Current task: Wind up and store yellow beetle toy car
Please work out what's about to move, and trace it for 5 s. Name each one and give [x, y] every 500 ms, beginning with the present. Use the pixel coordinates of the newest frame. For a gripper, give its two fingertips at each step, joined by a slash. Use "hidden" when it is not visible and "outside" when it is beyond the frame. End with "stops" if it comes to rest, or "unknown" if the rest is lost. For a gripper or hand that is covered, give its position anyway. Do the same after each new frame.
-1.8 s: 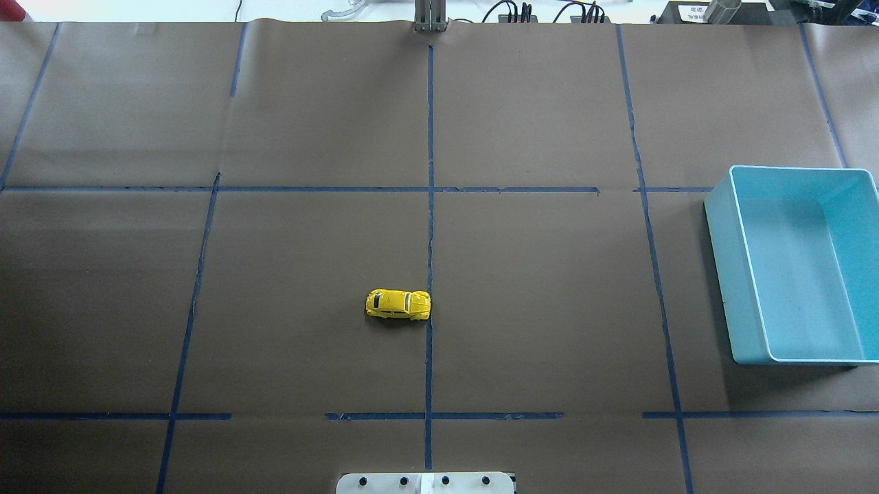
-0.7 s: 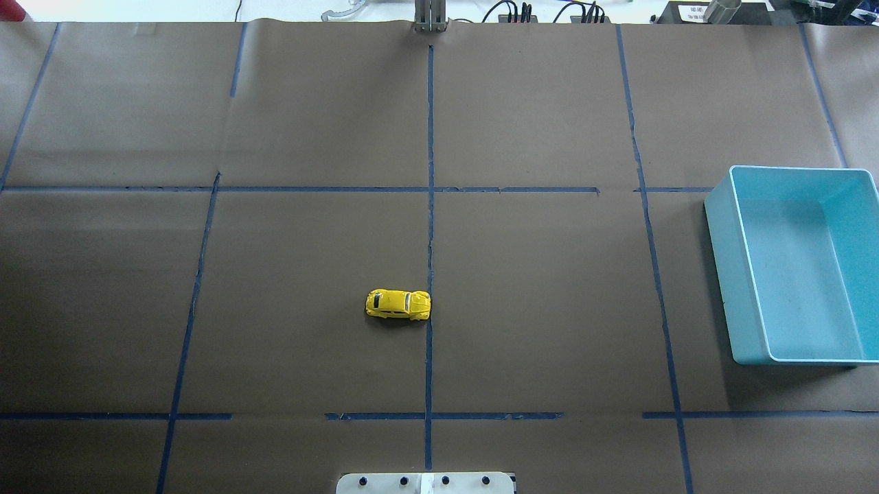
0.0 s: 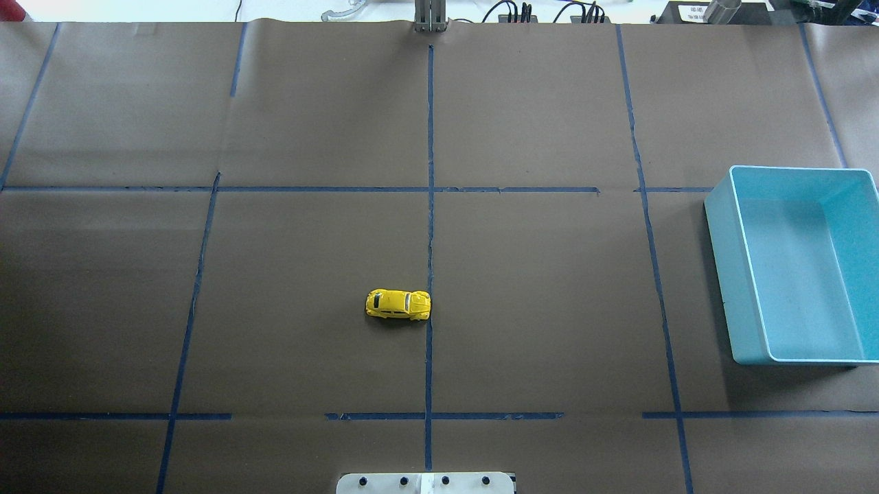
robot's left gripper: outside outside outside [71, 125]/[106, 168] [245, 187]/[247, 246] [324, 254]/[315, 314] [385, 263]/[379, 319] [412, 273]/[408, 327] [417, 275]/[413, 327] [420, 282]/[416, 332] [418, 286]/[415, 336]

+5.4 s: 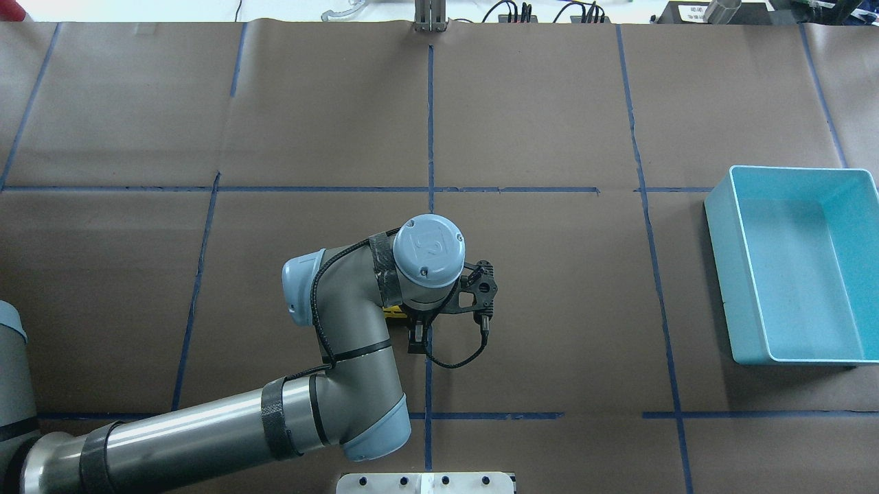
yellow beetle toy car: [398, 305] [398, 305] [398, 301] [399, 288] [401, 274] [405, 270] [408, 273] [401, 273] [386, 269] [363, 265] [336, 261]
robot's left gripper: [418, 286]/[415, 336] [418, 288]/[414, 335] [418, 293]/[414, 327] [419, 280]/[415, 307] [421, 261]/[417, 288] [427, 257]/[424, 284] [429, 261]/[426, 289] [419, 259]/[416, 287] [408, 258]/[405, 285] [387, 252]/[384, 278] [363, 249]/[360, 275]

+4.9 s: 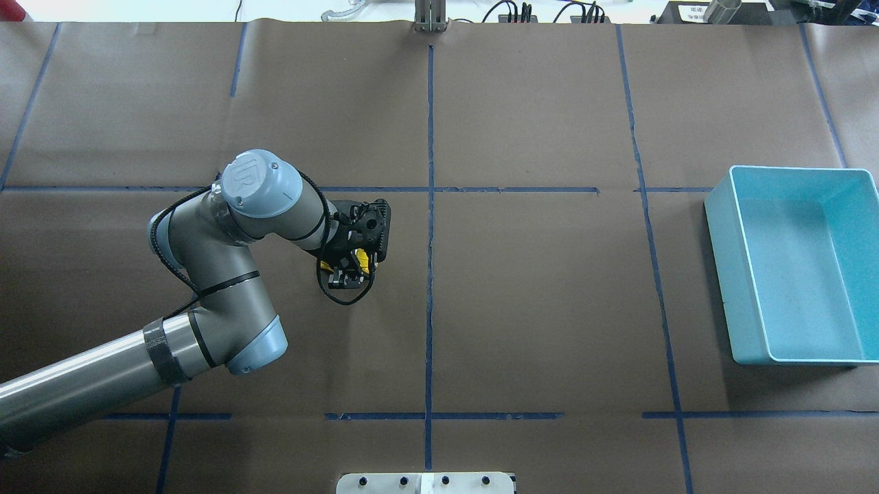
yellow beetle toy car: [343, 262] [319, 259] [294, 257] [272, 253] [385, 271] [611, 307] [692, 321] stops
robot's left gripper: [370, 250]/[366, 276] [346, 247]/[342, 273] [316, 247]/[311, 273] [280, 235]/[275, 265] [256, 216]/[249, 263] [236, 197]/[231, 243] [208, 178]/[210, 223] [128, 154]/[145, 194] outside/[31, 162] outside outside

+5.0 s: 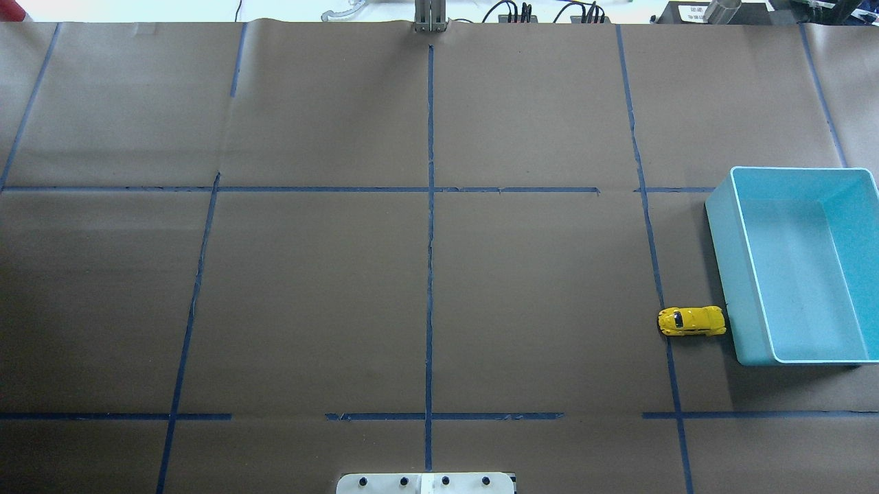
yellow beetle toy car: [691, 321] [691, 321] [691, 321] [691, 321] [691, 321] [691, 321] [691, 321] [691, 321] [691, 321] [692, 321] [705, 299]
robot's right gripper: outside outside [854, 224]/outside [742, 260]/[759, 215] [695, 325]/[695, 273] [697, 345]/[686, 292] [705, 345]/[690, 293] [703, 351]/[686, 300] [703, 350]/[687, 300] [697, 333]/[690, 308] [710, 316]/[703, 288]

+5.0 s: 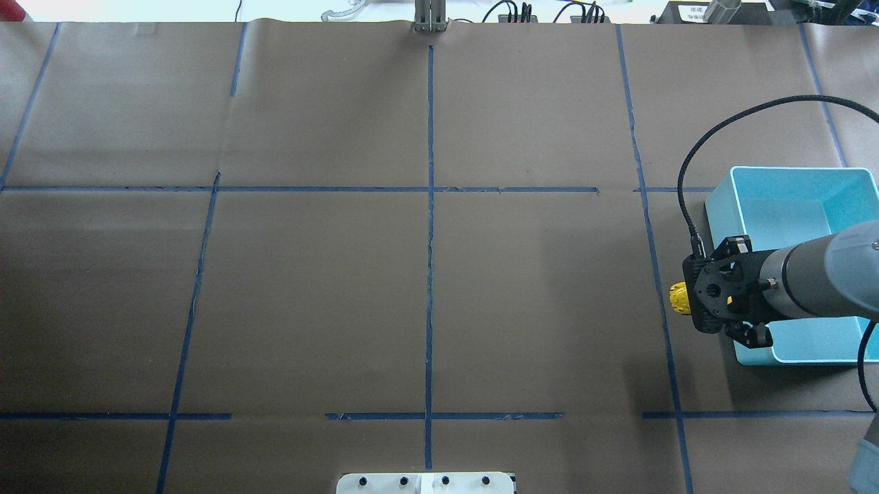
yellow beetle toy car: [706, 298] [776, 261] [779, 262] [781, 264] stops
robot's right gripper: [712, 315]/[705, 286] [773, 282]/[765, 252] [823, 259]/[814, 233] [819, 268]/[812, 244] [787, 278]/[778, 255] [786, 280]/[776, 254] [797, 289]/[779, 242] [871, 276]/[860, 223] outside outside outside

